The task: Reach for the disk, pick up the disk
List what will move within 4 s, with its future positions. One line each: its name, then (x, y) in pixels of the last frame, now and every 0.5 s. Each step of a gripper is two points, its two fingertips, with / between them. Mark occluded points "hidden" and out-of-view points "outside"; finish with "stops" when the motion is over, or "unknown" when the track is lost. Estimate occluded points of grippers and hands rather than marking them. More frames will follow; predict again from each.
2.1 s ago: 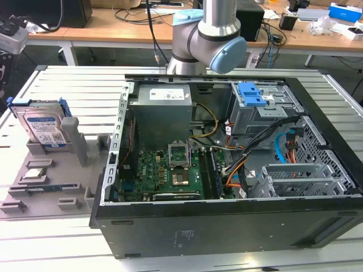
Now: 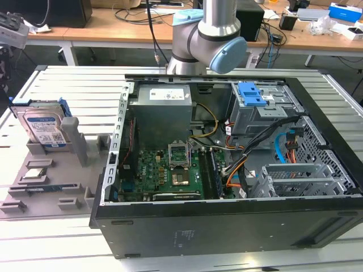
black two-finger gripper: (6, 109)/(11, 100) (7, 108)/(12, 99) (8, 107)/(14, 98) (10, 106)/(15, 97) (12, 106)/(19, 96) (16, 105)/(24, 95) (20, 105)/(29, 93) (24, 105)/(33, 93) (27, 107)/(36, 96)

